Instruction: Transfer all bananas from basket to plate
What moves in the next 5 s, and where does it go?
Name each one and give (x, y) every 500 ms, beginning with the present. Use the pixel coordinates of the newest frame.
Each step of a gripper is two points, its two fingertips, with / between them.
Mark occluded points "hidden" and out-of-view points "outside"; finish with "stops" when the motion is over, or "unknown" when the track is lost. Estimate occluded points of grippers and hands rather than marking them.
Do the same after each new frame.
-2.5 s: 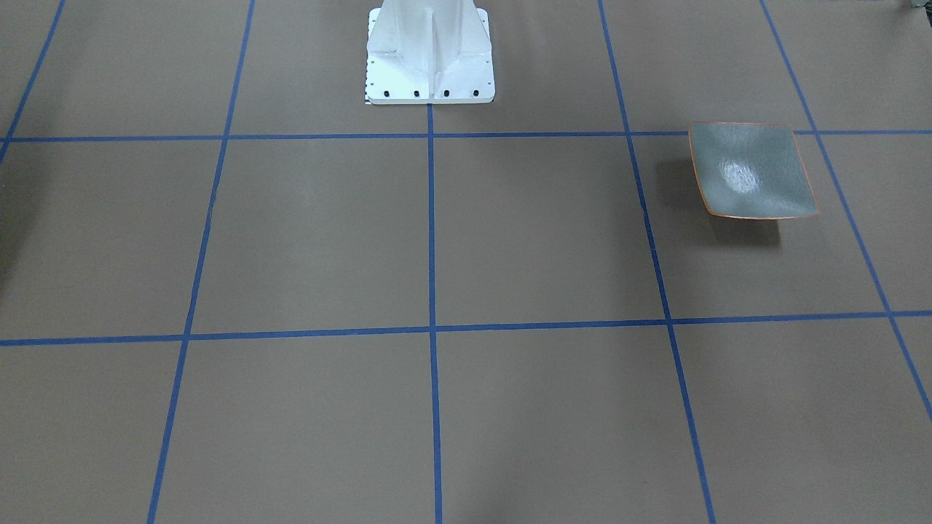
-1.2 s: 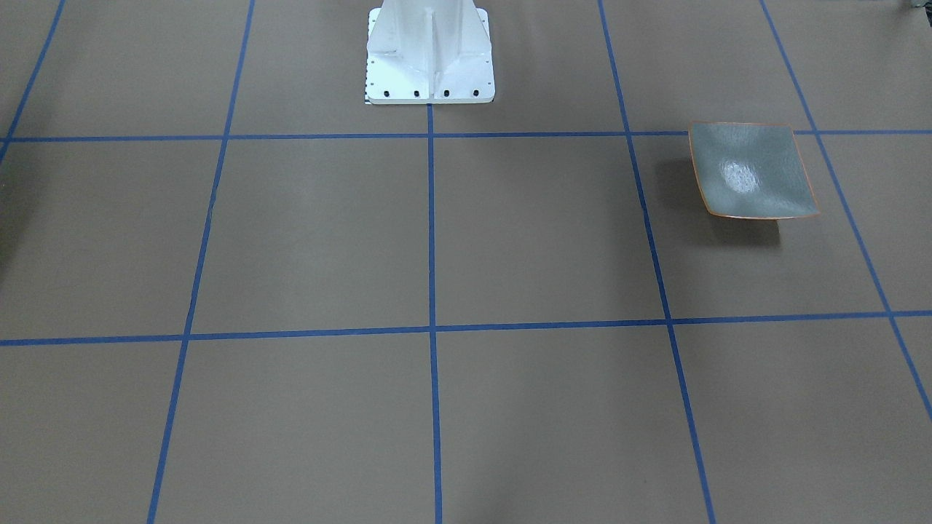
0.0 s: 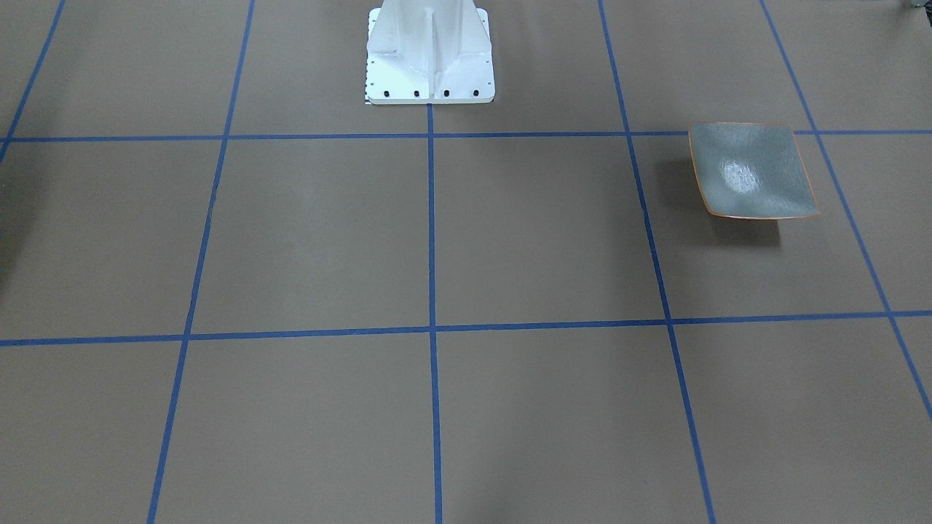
yellow banana: hidden hidden hidden hidden (15, 307) (45, 307) (101, 307) (159, 307) (228, 302) (290, 297) (335, 294)
robot's left gripper: outside outside outside (841, 313)/(782, 308) (669, 302)/(624, 299) (524, 267)/(493, 266) (461, 242)/(435, 244) (407, 210)/(388, 207) (409, 210)/(400, 211) (424, 225)/(434, 231) (438, 246)/(457, 255)
robot's right gripper: outside outside outside outside outside (4, 380)/(0, 362) (86, 358)/(81, 345) (165, 332)/(156, 325) (266, 319)/(258, 316) (303, 319)/(297, 315) (336, 311)/(333, 305)

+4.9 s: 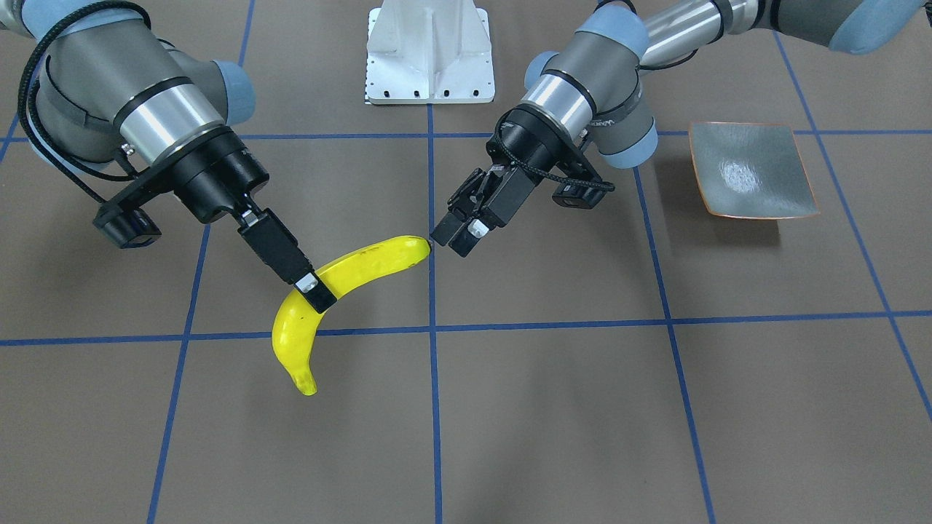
yellow banana: (333, 294) (339, 295) (345, 297) (351, 298) (358, 291) (363, 288) (367, 286) (368, 285) (371, 287) (396, 305) (485, 347)
robot's left gripper: (436, 243)/(454, 252) (435, 247)/(454, 255) (430, 250)/(447, 259) (420, 248)/(435, 257) (420, 252)/(433, 261) (421, 259)/(432, 267) (421, 261)/(430, 268) (421, 263)/(427, 268) (420, 262)/(426, 267) (450, 282)/(457, 288) (535, 333)/(535, 338)
robot's right gripper: (330, 312)/(327, 307) (337, 317)/(334, 310) (342, 318)/(338, 310) (355, 314)/(350, 306) (363, 307)/(358, 300) (367, 304)/(362, 297) (370, 303)/(364, 296) (373, 301)/(367, 294) (368, 297)/(357, 284) (354, 297)/(339, 288) (282, 327)/(249, 314)

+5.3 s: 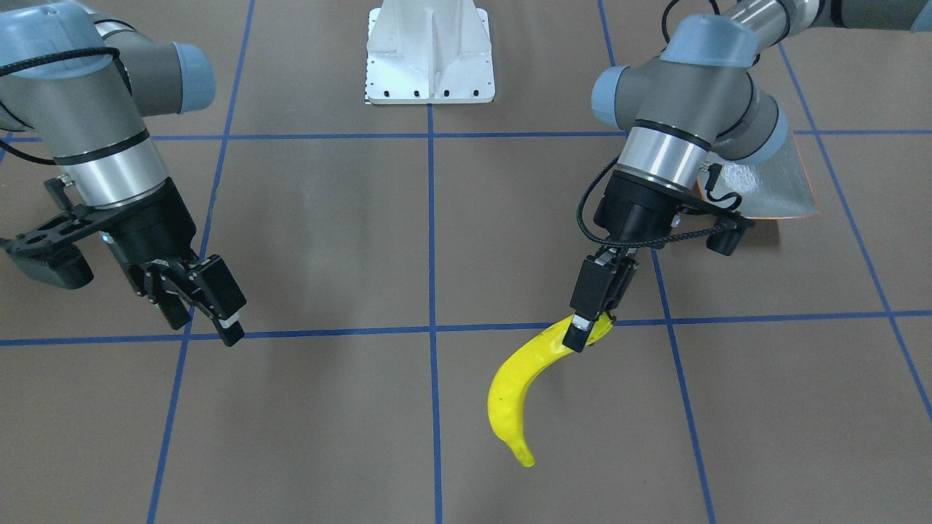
yellow banana: (533, 370) (663, 354) (760, 330) (788, 291) (817, 251) (826, 219) (787, 205) (778, 197) (784, 193) (779, 189) (775, 185)
robot's left gripper: (586, 344)/(576, 349) (709, 338)/(683, 345) (817, 298)/(789, 305) (848, 233)/(830, 240) (916, 186)/(902, 191) (853, 181)/(840, 185) (802, 171)/(788, 174) (812, 163)/(800, 166) (810, 156)/(799, 157) (801, 153)/(790, 154) (802, 152)/(790, 153)
robot's right gripper: (234, 345)/(183, 330) (116, 350)/(43, 337) (14, 340)/outside outside stops

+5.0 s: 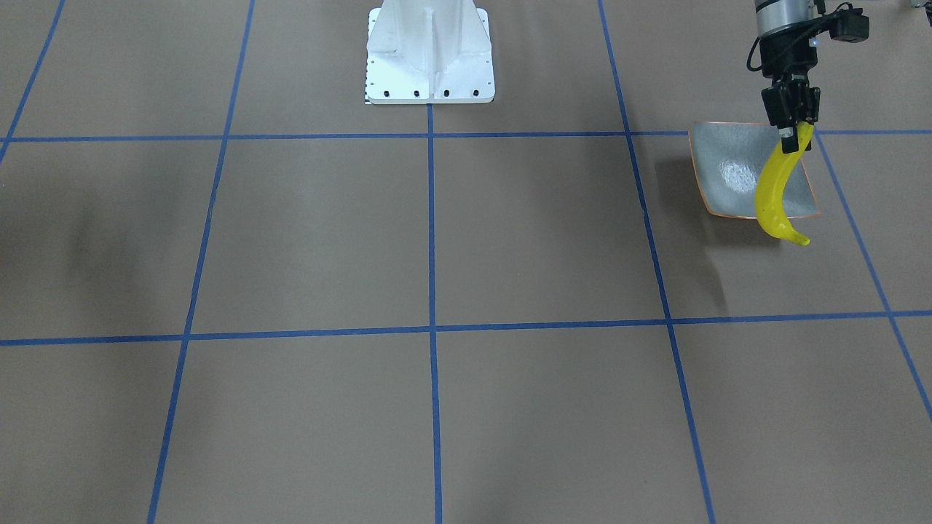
yellow banana: (775, 185) (771, 182) (767, 179) (761, 178) (754, 179) (747, 180) stops
robot's left gripper: (802, 152)/(791, 153) (793, 152)/(782, 152) (785, 149)/(774, 150) (792, 146)/(781, 147) (791, 146)/(780, 146) (794, 142)/(774, 141) (795, 138)/(770, 137) (785, 134)/(760, 131) (783, 126)/(751, 120) (778, 144)/(735, 141) (770, 189)/(718, 192)

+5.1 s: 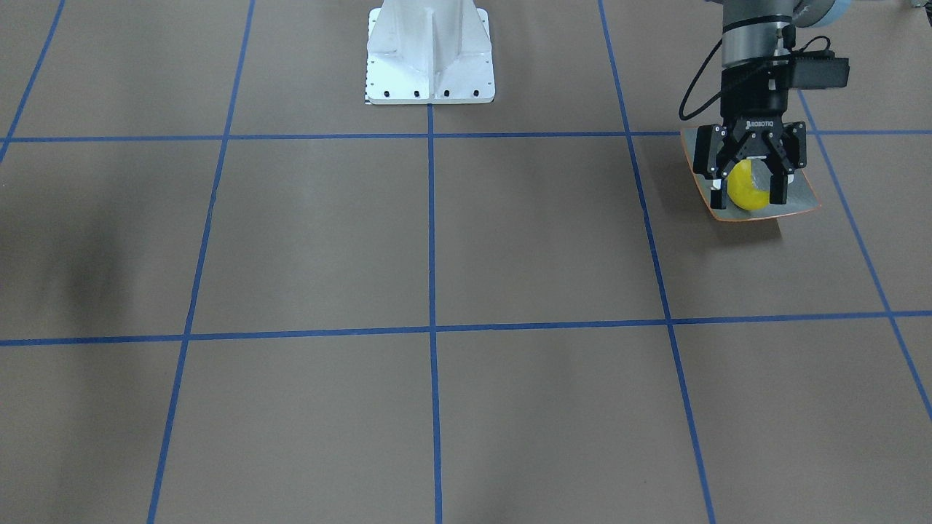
robot's left gripper: (778, 206)/(722, 210) (847, 305)/(781, 317) outside/(864, 384) outside/(878, 338) outside/(875, 286) outside/(888, 260) stops

